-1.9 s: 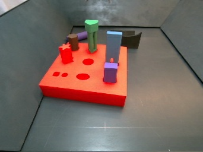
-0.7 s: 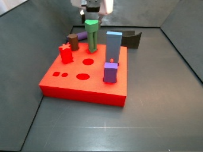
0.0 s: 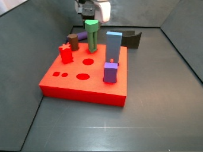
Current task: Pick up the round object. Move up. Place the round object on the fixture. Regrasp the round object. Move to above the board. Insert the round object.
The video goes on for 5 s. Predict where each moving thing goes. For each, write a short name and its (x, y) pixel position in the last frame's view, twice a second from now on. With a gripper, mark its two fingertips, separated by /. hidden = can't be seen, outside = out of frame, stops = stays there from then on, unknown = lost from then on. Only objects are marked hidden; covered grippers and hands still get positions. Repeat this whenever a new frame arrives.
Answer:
purple cylinder: (80, 36) (80, 36) (81, 35) (82, 35) (82, 32) (83, 24) (83, 15) (82, 5) (84, 4) (97, 8) (112, 12)
red board with holes: (88, 72) (88, 72) (88, 72) (88, 72) (88, 72) (88, 72) (88, 72) (88, 72) (88, 72) (88, 74) (88, 77)
gripper: (97, 34)/(86, 29) (96, 39)/(86, 33) (93, 37)/(89, 34) (93, 35)/(88, 32) (94, 33)/(89, 31) (95, 24)/(90, 22) (95, 16)/(90, 14) (95, 5)/(89, 4) (98, 3)/(91, 2) (109, 13)/(100, 13) (121, 21)/(111, 21)

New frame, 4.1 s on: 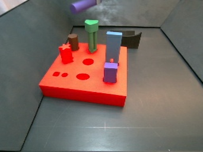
purple cylinder: (85, 4) (100, 9) (115, 13) (129, 17) (128, 7) (127, 4) (128, 16) (126, 27) (126, 31) stops
red board with holes: (88, 72) (88, 75) (88, 77) (88, 79) stops
gripper: (100, 5)/(93, 4) (112, 15)/(102, 15) (123, 22)/(113, 22) (132, 14)/(122, 14) (132, 3)/(122, 3) (131, 8)/(121, 8) (129, 24)/(120, 24) (129, 37)/(121, 37) (134, 36)/(117, 36) (137, 23)/(118, 23) (141, 11)/(121, 11)

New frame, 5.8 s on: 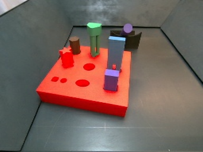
purple cylinder: (126, 31) (126, 31) (126, 31) (126, 31) (126, 31) (126, 31) (126, 31) (126, 31) (130, 26) (139, 12) hidden
gripper: outside outside outside outside outside outside (140, 19)/(119, 19) (138, 32)/(118, 33) (138, 26)/(129, 26) (147, 8)/(137, 8) outside

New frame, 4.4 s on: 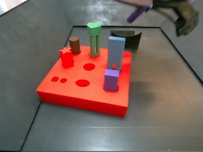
purple cylinder: (139, 12) hidden hidden hidden (102, 2) (100, 3) (99, 12) (99, 23) (94, 36) (88, 42) (87, 47)
gripper: (146, 12)/(135, 11) outside outside outside outside outside outside (110, 8)/(93, 6) (103, 30)/(88, 29) (96, 35)/(81, 33) (95, 42)/(81, 41)

